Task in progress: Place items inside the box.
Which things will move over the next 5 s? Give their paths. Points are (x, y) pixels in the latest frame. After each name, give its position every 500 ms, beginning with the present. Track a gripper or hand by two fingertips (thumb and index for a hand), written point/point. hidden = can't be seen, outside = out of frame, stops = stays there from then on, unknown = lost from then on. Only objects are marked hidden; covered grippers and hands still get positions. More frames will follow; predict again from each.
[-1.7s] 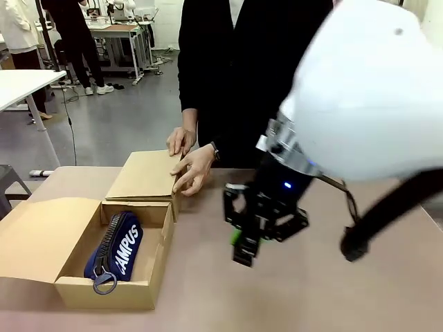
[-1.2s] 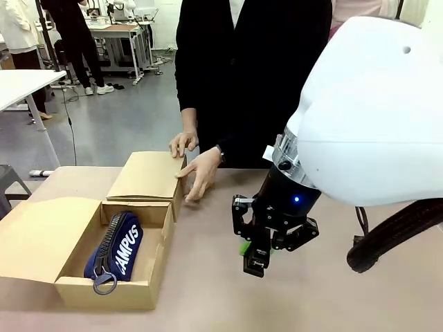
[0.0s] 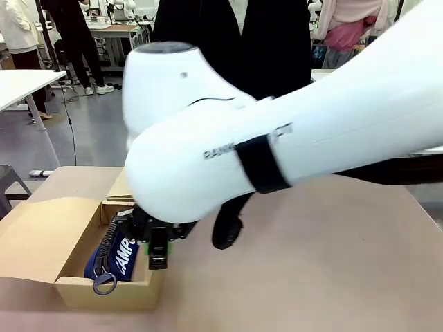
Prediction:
black stapler: (159, 247) (143, 250) (131, 253) (136, 256) (139, 259) stops
hand on the left: outside outside outside outside (216, 160)/(210, 172) outside (224, 173)/(219, 184) stops
hand on the right: outside outside outside outside (292, 175)/(297, 186) outside (303, 174)/(306, 185) stops
robot's right gripper: (169, 248)/(151, 248) (134, 252)/(117, 252) (142, 251)/(126, 251) (149, 249)/(122, 248) (157, 244)/(117, 243) (191, 230)/(149, 228) (265, 241)/(224, 224) (296, 259)/(257, 238) (351, 206)/(326, 172) outside outside

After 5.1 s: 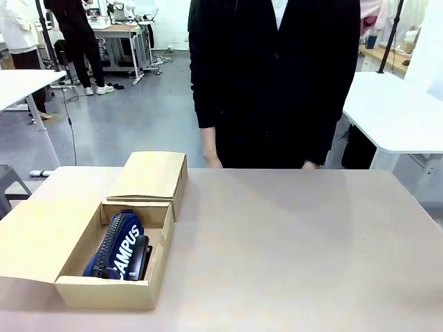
robot's left gripper: outside outside (5, 124)/(23, 141) (35, 173)/(42, 150) (33, 172)/(34, 144) (4, 195)/outside outside outside/(5, 206) (14, 256)/(24, 225) (32, 253)/(37, 225) (31, 225)/(34, 200)

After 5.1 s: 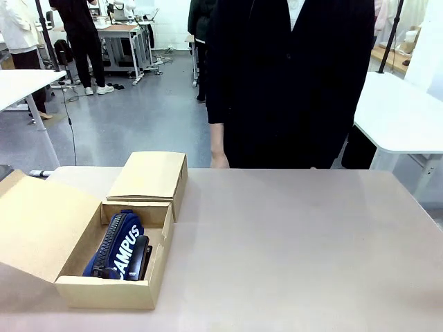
cardboard box with hinged lid: (87, 242) (87, 233) (89, 230) (89, 230) (101, 236) (113, 243) (117, 250) stops
hand on the left: (230, 172)/(225, 183) (221, 173)/(215, 184) (219, 174)/(213, 185) stops
hand on the right: (305, 180)/(308, 191) (296, 178)/(300, 190) (293, 178)/(297, 189) stops
robot's left gripper: (30, 221)/(33, 196) (38, 197)/(40, 172) (61, 198)/(65, 173) (62, 201)/(67, 176) (49, 188)/(63, 161) (88, 197)/(109, 168) (130, 222)/(147, 193) (141, 231)/(155, 202) (137, 252)/(152, 222) (132, 224)/(144, 194) (96, 173)/(108, 167)

